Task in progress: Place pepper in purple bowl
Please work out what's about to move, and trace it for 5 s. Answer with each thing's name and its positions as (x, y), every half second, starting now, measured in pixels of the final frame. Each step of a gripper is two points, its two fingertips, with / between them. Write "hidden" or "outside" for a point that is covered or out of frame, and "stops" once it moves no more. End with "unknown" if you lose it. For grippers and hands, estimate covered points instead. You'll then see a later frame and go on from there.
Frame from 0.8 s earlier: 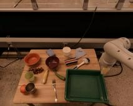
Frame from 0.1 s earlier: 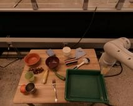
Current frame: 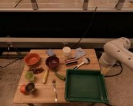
robot's right gripper: (102, 75)/(98, 63) (102, 75)/(98, 63) (102, 75)/(98, 63) (101, 75)/(98, 63) (90, 79)/(86, 66) (74, 83)/(71, 71) (61, 85)/(59, 74) (57, 84)/(56, 73) (59, 83)/(59, 72) (60, 83)/(60, 72) (60, 83)/(60, 73)

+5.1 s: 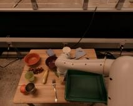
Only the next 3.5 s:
green pepper: (60, 76) (59, 77) (58, 77) (56, 75) (55, 73) (54, 73) (53, 67) (50, 63)
robot's right gripper: (60, 83)/(60, 73) (61, 82)/(60, 75) (61, 79)/(61, 78) (59, 77)/(59, 76) (57, 75)/(57, 74) (57, 75)/(57, 74) (55, 68)/(55, 67) (52, 64)/(52, 63)

